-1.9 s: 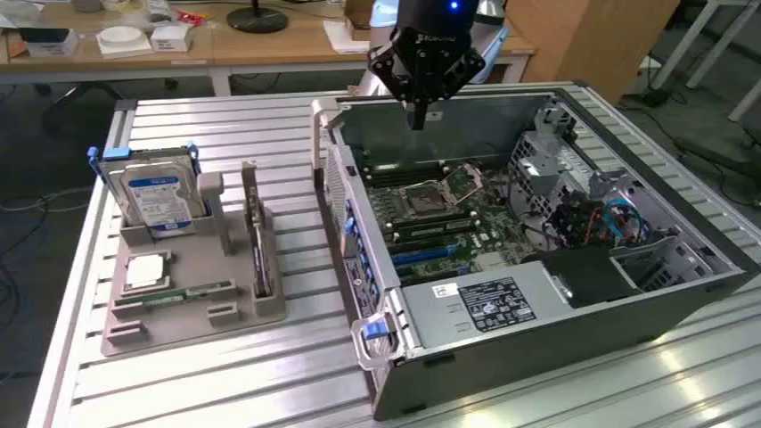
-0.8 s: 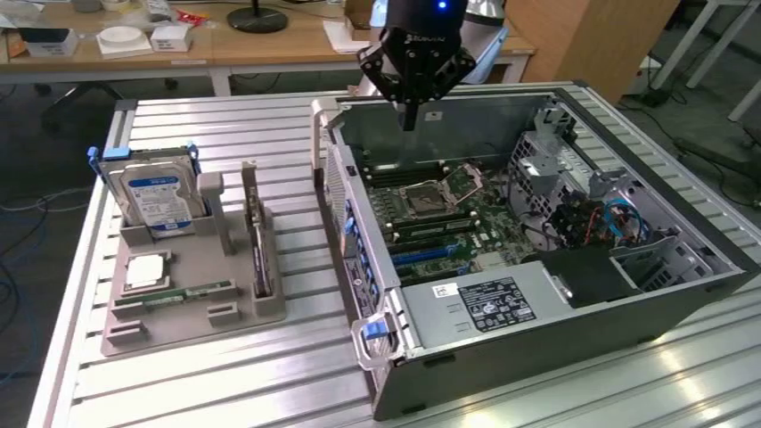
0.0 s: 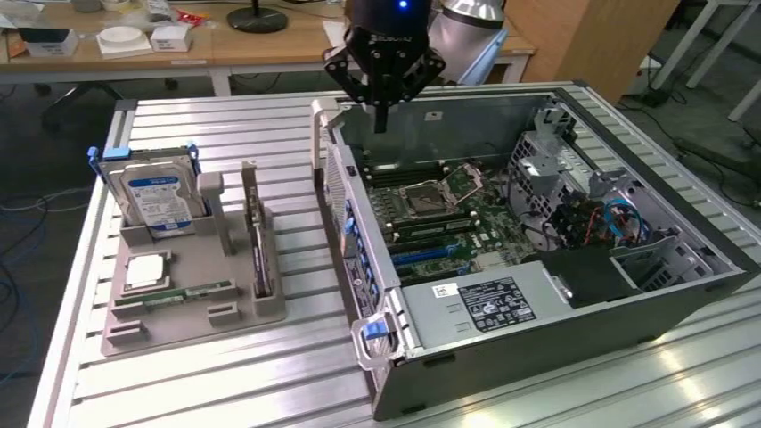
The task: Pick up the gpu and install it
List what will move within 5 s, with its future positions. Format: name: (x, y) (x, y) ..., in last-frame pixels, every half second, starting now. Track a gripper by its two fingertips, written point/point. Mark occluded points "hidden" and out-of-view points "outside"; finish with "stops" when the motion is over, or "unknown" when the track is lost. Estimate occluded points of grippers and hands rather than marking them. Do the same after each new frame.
gripper: (375, 131)/(375, 131) (356, 133)/(356, 133) (337, 135)/(337, 135) (318, 136)/(318, 136) (298, 138)/(298, 138) (278, 140)/(277, 140) (257, 142)/(256, 142) (235, 144)/(235, 144) (227, 145)/(227, 145) stops

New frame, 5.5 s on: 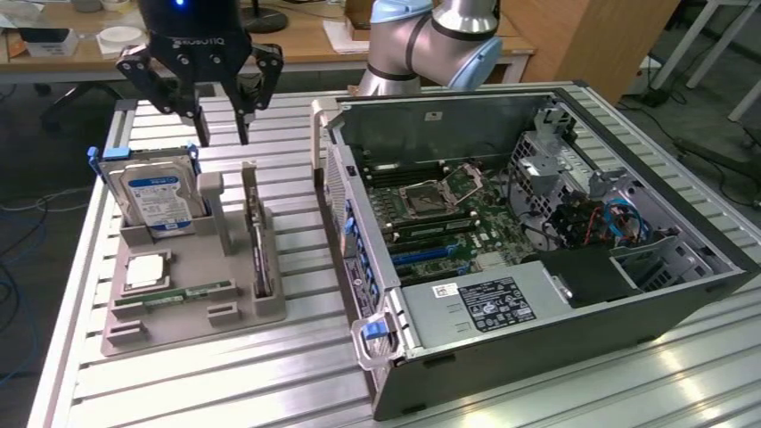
gripper: (239, 144)/(214, 146) (243, 144)/(207, 148) (244, 150)/(208, 154) (245, 156)/(210, 161) (246, 163)/(211, 168) (247, 170)/(213, 175) (248, 177)/(214, 182) (248, 180)/(214, 185) (251, 189)/(217, 194) (263, 194)/(230, 200) (268, 205)/(235, 211)

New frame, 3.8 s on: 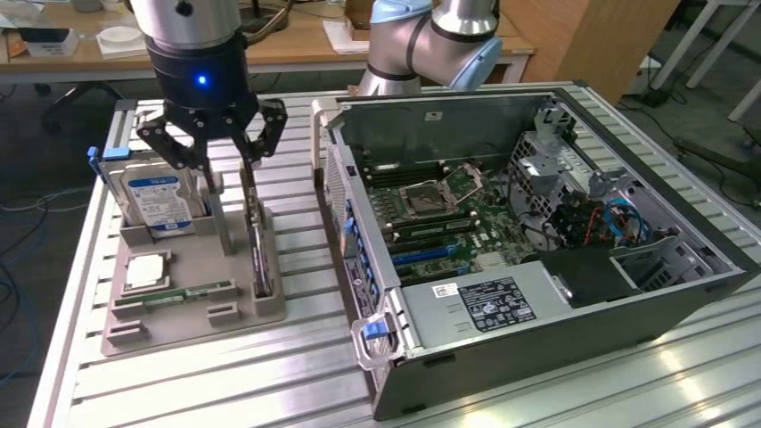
gripper: (249, 185)/(216, 190) (257, 192)/(224, 197) (267, 202)/(234, 207) (269, 208)/(237, 214) (270, 213)/(238, 219) (271, 218)/(240, 224) (271, 223)/(241, 229) (272, 228)/(242, 233) (273, 232)/(243, 238) (273, 237)/(244, 242) (273, 241)/(243, 247)

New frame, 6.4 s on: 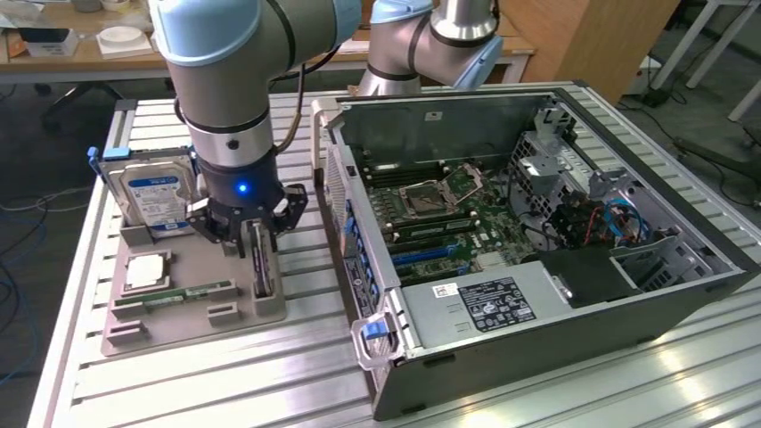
graphics card: (257, 238) (257, 238) (257, 238) (257, 238) (257, 238) (257, 238) (257, 238) (257, 238) (256, 233) (255, 226) (253, 213)
gripper: (274, 249)/(245, 254) (274, 249)/(245, 254) (271, 250)/(248, 254) (271, 250)/(248, 254) (267, 250)/(252, 253) (267, 250)/(252, 253) (266, 251)/(253, 253) (266, 251)/(253, 253) (266, 249)/(253, 251) (264, 239)/(251, 242) (262, 228)/(249, 230)

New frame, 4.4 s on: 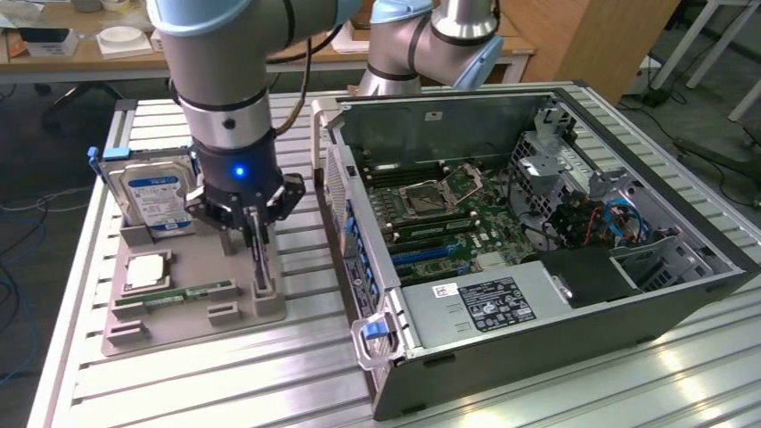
graphics card: (256, 228) (254, 216) (252, 204) (250, 190) (247, 176) (246, 170) (246, 167) (245, 165) (243, 154) (241, 143) (239, 132)
gripper: (264, 241)/(252, 244) (262, 230)/(249, 233) (260, 219)/(247, 221) (258, 206)/(244, 208) (256, 194)/(242, 196) (255, 185)/(240, 188) (254, 185)/(240, 187) (254, 184)/(240, 186) (254, 183)/(239, 185) (252, 170)/(237, 172) (249, 154)/(233, 156)

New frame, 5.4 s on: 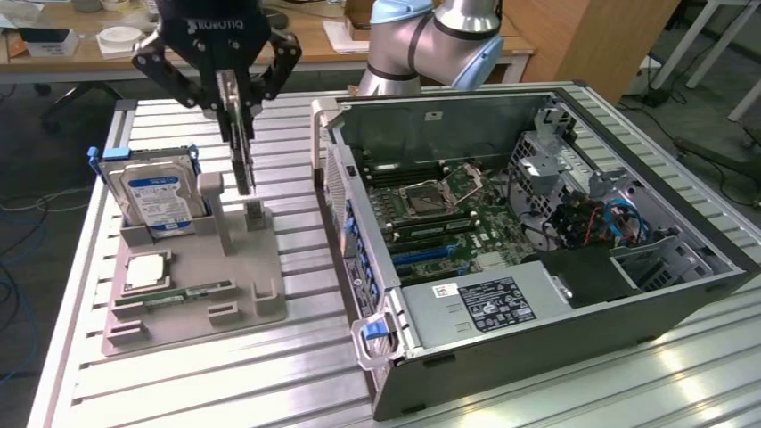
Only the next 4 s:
graphics card: (238, 124) (242, 113) (253, 109) (265, 110) (287, 110) (308, 111) (328, 113) (347, 114) (367, 115)
gripper: (247, 140)/(230, 142) (247, 125)/(230, 127) (261, 123)/(244, 125) (271, 123)/(255, 125) (293, 123)/(277, 125) (310, 126)/(294, 127) (327, 127)/(312, 129) (348, 127)/(333, 129) (369, 127)/(354, 129)

